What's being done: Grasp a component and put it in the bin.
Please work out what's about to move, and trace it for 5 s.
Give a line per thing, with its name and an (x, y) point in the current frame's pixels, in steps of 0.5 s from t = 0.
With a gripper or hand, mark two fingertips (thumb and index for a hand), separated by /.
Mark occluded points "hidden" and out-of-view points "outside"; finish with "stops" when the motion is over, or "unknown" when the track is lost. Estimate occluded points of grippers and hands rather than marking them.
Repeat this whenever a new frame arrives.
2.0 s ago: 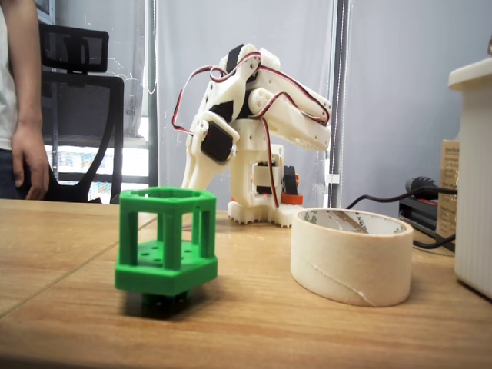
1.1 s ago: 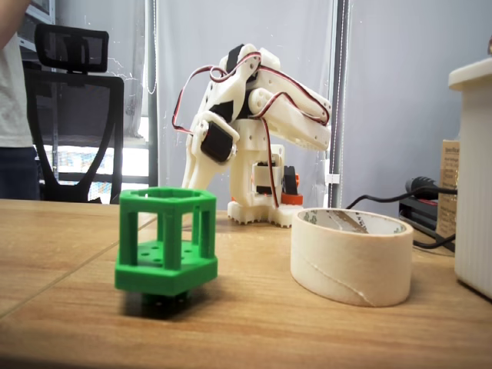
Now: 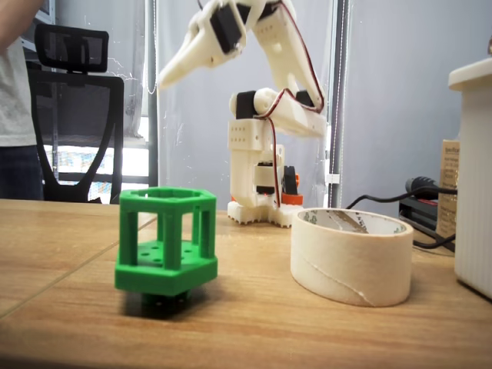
white robot gripper: (158, 84)/(161, 88) (137, 75)/(142, 77) (131, 105)/(143, 107) (151, 152)/(176, 155) (168, 167)/(199, 171) (163, 172)/(191, 177) (122, 165)/(145, 167) (95, 158)/(111, 157) (105, 171)/(120, 172) (125, 201)/(141, 206) (145, 228)/(164, 239)

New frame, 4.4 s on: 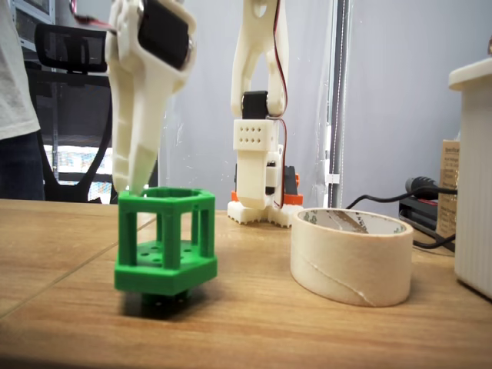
green plastic cage component: (166, 248) (166, 248) (166, 248) (170, 228) (204, 148) (289, 143) (345, 154) (341, 170) (341, 189) (348, 208) (352, 214)
white robot gripper: (121, 194)/(135, 197) (145, 228)/(165, 241) (144, 228)/(157, 234) (148, 202)/(156, 202) (186, 101)/(199, 103) (270, 99)/(283, 98) (332, 116)/(344, 114) (329, 140)/(342, 137) (328, 160)/(342, 156) (328, 165)/(357, 162) (332, 134)/(369, 127)

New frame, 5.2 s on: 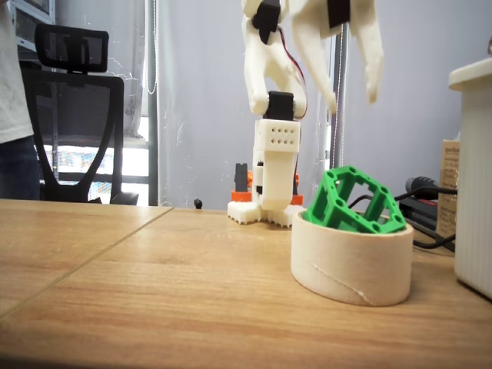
white robot gripper: (334, 113)/(372, 102) (238, 45)/(254, 44) (154, 30)/(159, 34) (132, 96)/(138, 100) (146, 150)/(151, 153) (153, 182)/(159, 185) (164, 211)/(170, 214) (186, 226)/(192, 228) stops
human hand: outside outside outside outside outside outside outside outside outside (8, 188)/(30, 201) (2, 188)/(19, 199)

